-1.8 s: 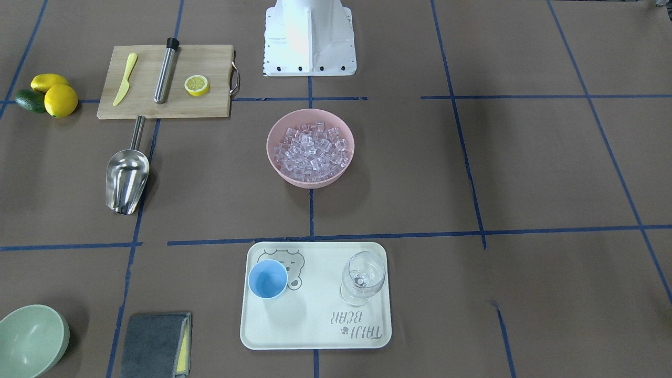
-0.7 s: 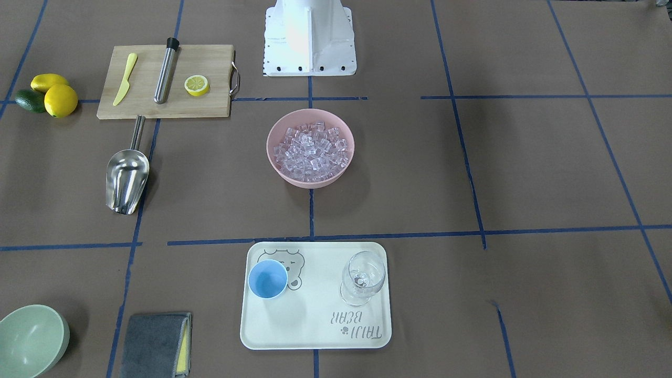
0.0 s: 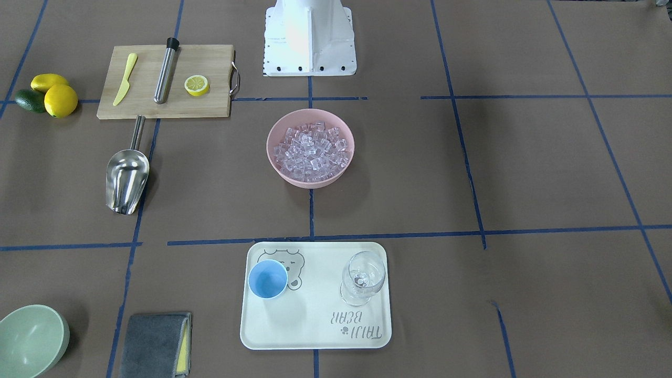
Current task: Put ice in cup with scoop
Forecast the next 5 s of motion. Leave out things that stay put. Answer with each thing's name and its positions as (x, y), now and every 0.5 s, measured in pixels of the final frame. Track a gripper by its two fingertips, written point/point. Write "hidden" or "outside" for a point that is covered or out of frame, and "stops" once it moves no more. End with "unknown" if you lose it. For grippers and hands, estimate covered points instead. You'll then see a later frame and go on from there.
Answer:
robot's left gripper: outside outside outside/(639, 139) (584, 172)/(552, 141) (485, 172)/(466, 138) (412, 172)/(400, 140) (378, 161)/(370, 130) (361, 164)/(355, 133) (355, 163)/(349, 133) stops
robot's right gripper: outside outside outside outside outside outside outside outside outside (85, 133)/(43, 141) (140, 133)/(101, 135)

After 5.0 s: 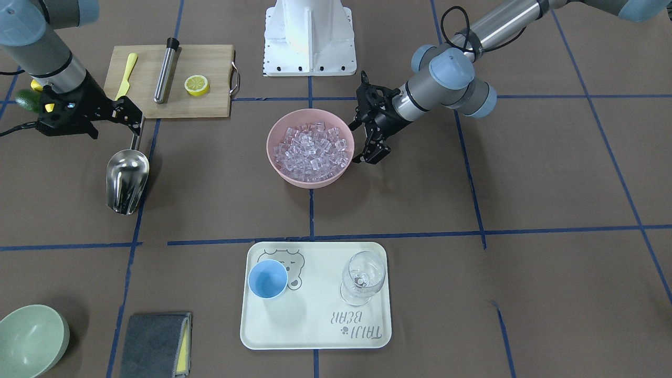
metal scoop: (129, 171) (129, 171) (130, 171) (132, 172) (134, 172) (137, 159) (146, 144) (179, 132) (212, 120) (241, 110) (250, 110)
robot's right gripper: (138, 133)/(99, 136) (157, 127)/(122, 127) (156, 132)/(130, 132) (152, 133)/(140, 133) (151, 134)/(142, 133) (153, 124)/(144, 124) (155, 104)/(146, 105) (183, 85)/(174, 89) (190, 77)/(183, 83) (199, 75)/(192, 82) (209, 73)/(202, 80)

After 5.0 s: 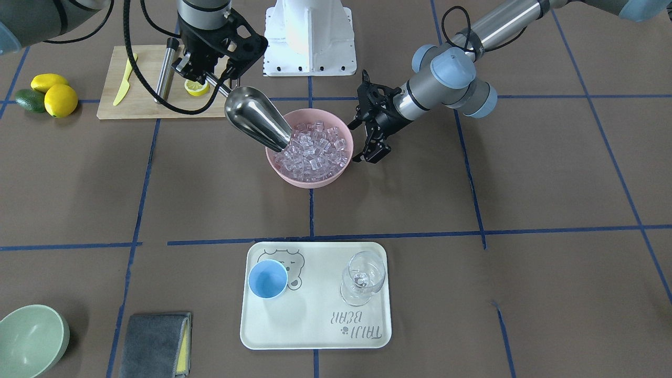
metal scoop: (250, 110) (256, 108) (263, 106) (270, 107) (278, 114) (286, 122) (293, 128) (292, 130) (292, 132) (283, 126) (275, 119)
small batch of clear ice cubes: (309, 147) (309, 147) (309, 147) (309, 147) (313, 149) (316, 150) (318, 151) (315, 149) (313, 148) (300, 139) (286, 130)
robot's right gripper: (209, 74)/(202, 81) (230, 67)/(223, 73) (236, 64)/(230, 70) (234, 60)/(228, 65) (236, 65)/(230, 71) (247, 84)/(241, 90) (250, 103)/(245, 108) (252, 110)/(246, 115) (253, 116)/(247, 121) (248, 105)/(242, 111) (239, 98)/(233, 104)

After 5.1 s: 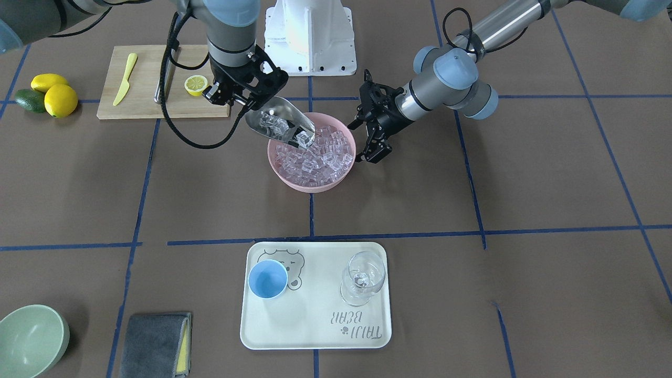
metal scoop: (273, 118) (267, 141) (264, 191) (264, 219) (264, 242) (248, 238) (228, 231) (216, 225) (217, 221) stops
small batch of clear ice cubes: (284, 128) (278, 153) (270, 202) (268, 229) (268, 250) (259, 253) (248, 254) (244, 255) (252, 256) (260, 258) (264, 266)
robot's right gripper: (237, 97)/(231, 103) (240, 104)/(231, 110) (251, 137)/(241, 141) (244, 157)/(234, 160) (244, 173)/(233, 176) (222, 178)/(212, 183) (191, 173)/(181, 179) (171, 168)/(161, 174) (168, 167)/(158, 174) stops

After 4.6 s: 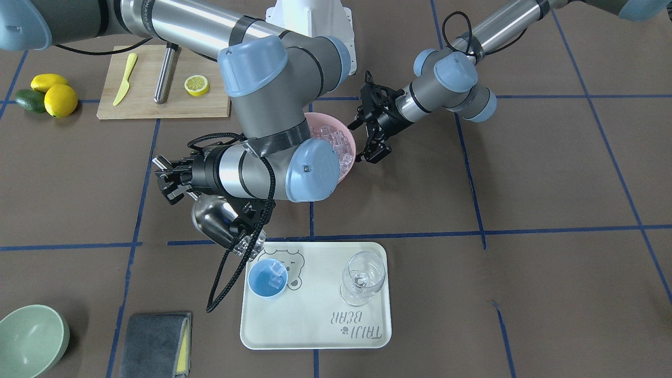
metal scoop: (217, 216) (218, 218) (220, 219) (211, 219) (172, 212) (134, 205) (116, 192) (99, 178) (91, 172) stops
small batch of clear ice cubes: (260, 258) (265, 267) (269, 276) (272, 282) stops
robot's left gripper: (354, 161)/(349, 132) (354, 161)/(349, 131) (354, 160)/(349, 131) (354, 160)/(349, 131) (359, 164)/(352, 134) (375, 176)/(366, 144) (408, 189)/(392, 156) (519, 219)/(486, 189) (661, 216)/(611, 194) outside outside
robot's right gripper: (169, 168)/(160, 175) (164, 169)/(155, 177) (161, 170)/(152, 177) (173, 163)/(163, 170) (162, 170)/(150, 175) (135, 154)/(124, 157) (117, 134)/(106, 135) (112, 128)/(100, 129) stops

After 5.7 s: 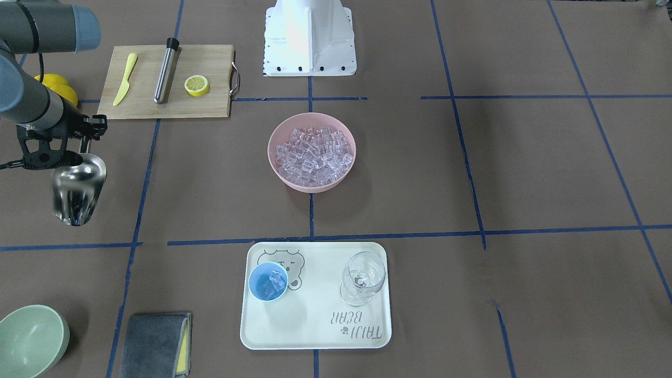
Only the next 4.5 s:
metal scoop: (80, 182) (103, 176) (109, 177) (113, 178) stops
robot's right gripper: (98, 136)/(88, 137) (119, 131)/(110, 131) (125, 136)/(116, 137) (131, 136)/(122, 136) (144, 136)/(121, 136) (143, 140)/(105, 143) (86, 164)/(39, 166) outside outside outside

